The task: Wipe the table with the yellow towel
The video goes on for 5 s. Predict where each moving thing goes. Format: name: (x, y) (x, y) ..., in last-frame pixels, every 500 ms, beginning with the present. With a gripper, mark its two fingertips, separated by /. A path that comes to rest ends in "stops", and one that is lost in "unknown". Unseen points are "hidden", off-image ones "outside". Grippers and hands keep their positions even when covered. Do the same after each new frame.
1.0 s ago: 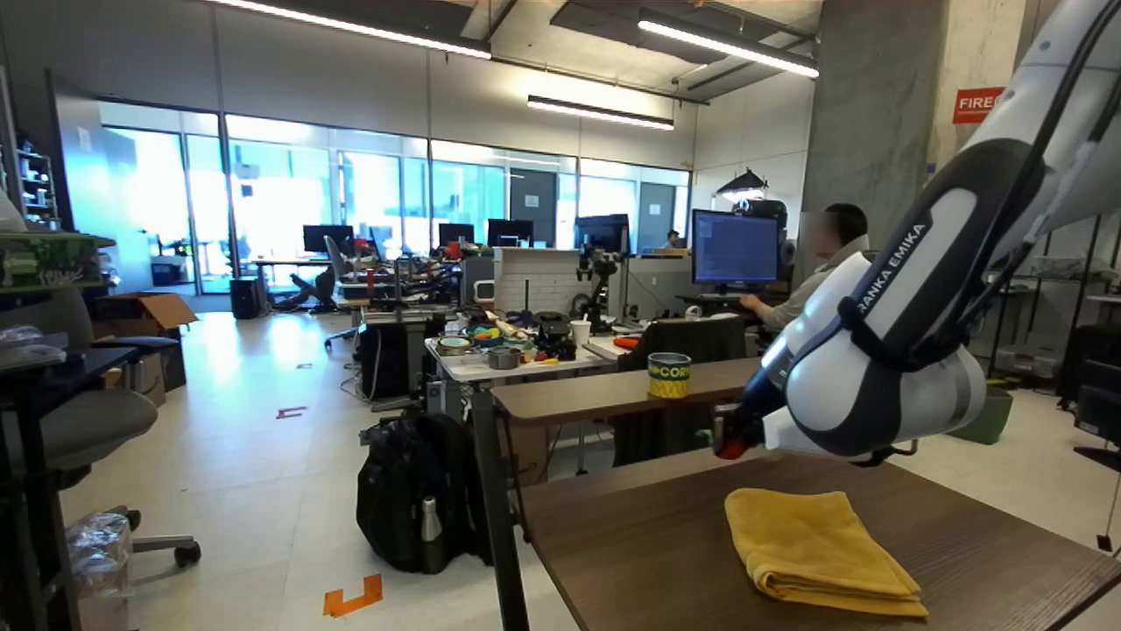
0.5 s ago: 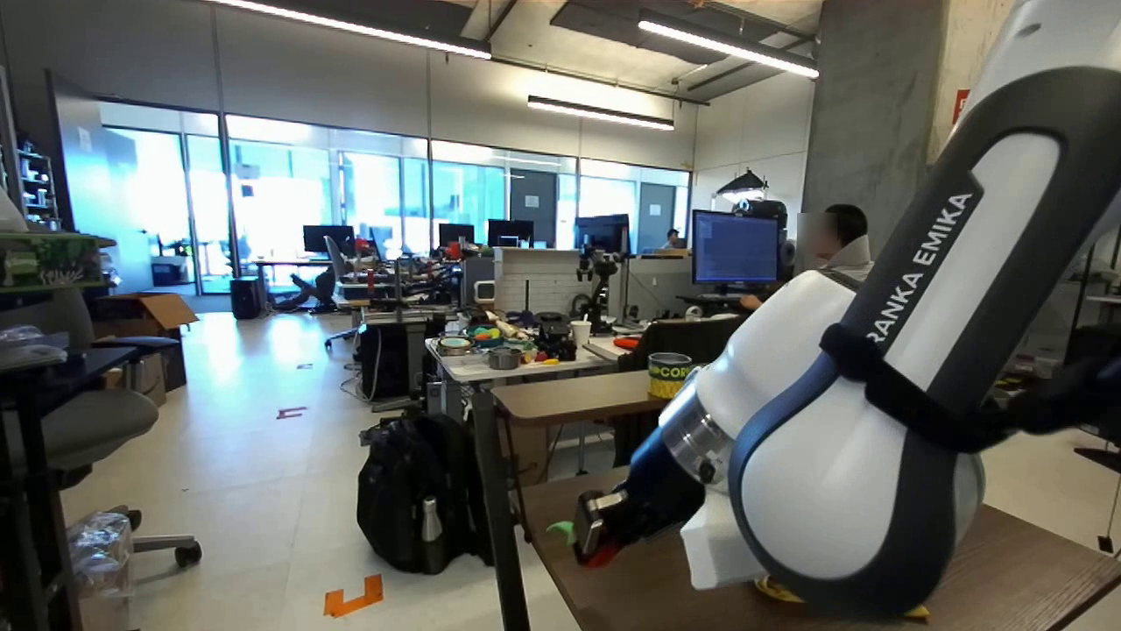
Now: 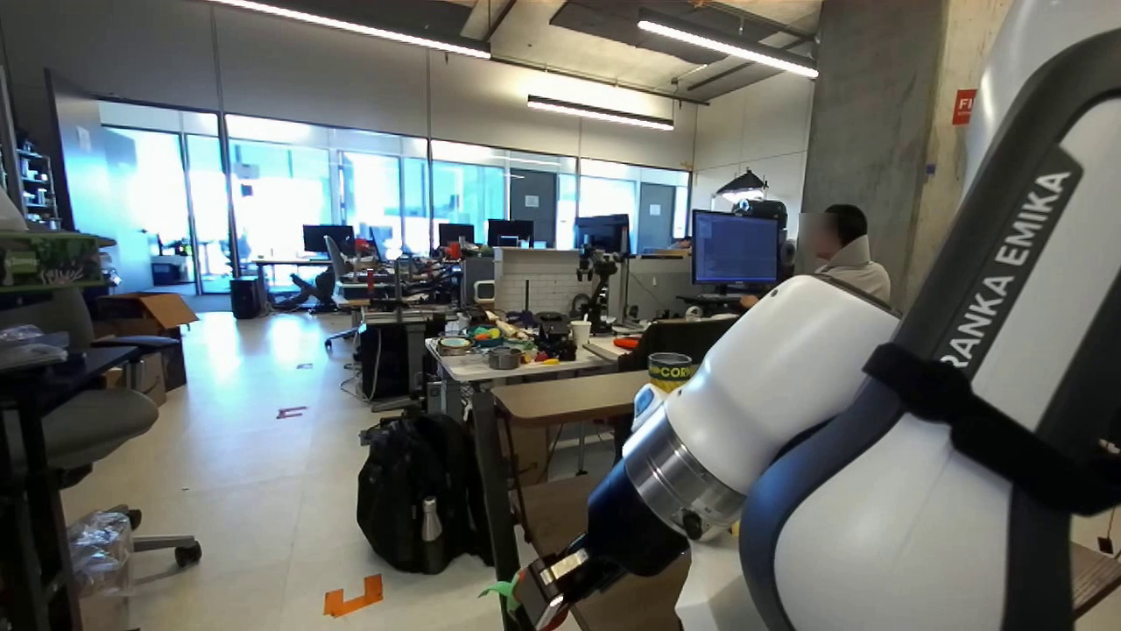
red toy fruit with green leaf: (538, 606) (620, 536) (670, 546) stops
yellow towel: (816, 552) (816, 552) (816, 552) (816, 552) (816, 552) (818, 554) (837, 545) (855, 534) (849, 525) (838, 510) (836, 494)
gripper: (545, 609)/(522, 621) (629, 549)/(613, 560) (689, 551)/(667, 566) (702, 493)/(658, 519) (795, 462)/(754, 486) (858, 540)/(817, 571) (876, 541)/(833, 569) (894, 531)/(848, 552) (893, 531)/(848, 552) (844, 526)/(797, 545) (873, 505)/(818, 516)

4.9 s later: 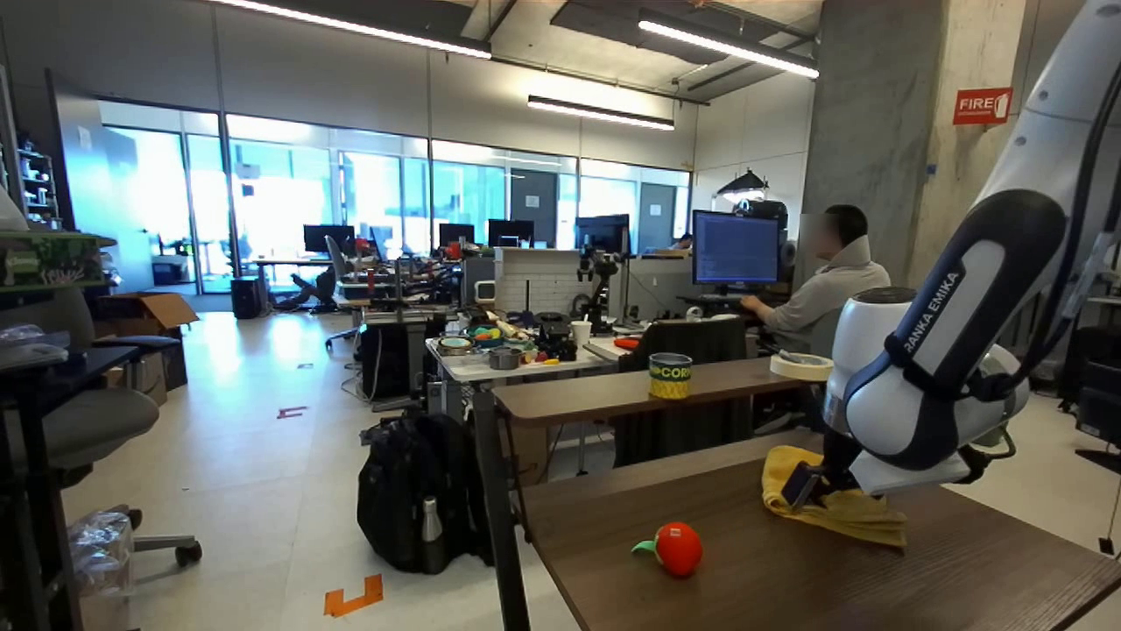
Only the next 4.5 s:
yellow towel: (829, 498) (876, 468) (807, 473) (758, 490) (805, 521) (858, 553) (896, 576) (892, 573) stops
gripper: (866, 511)/(812, 523) (925, 485)/(866, 488) (844, 497)/(787, 497) (791, 515)/(734, 518) (903, 507)/(843, 518) (929, 544)/(875, 568) (972, 603)/outside (1071, 576)/(1020, 615) (1012, 564)/(962, 596) (903, 574)/(854, 606)

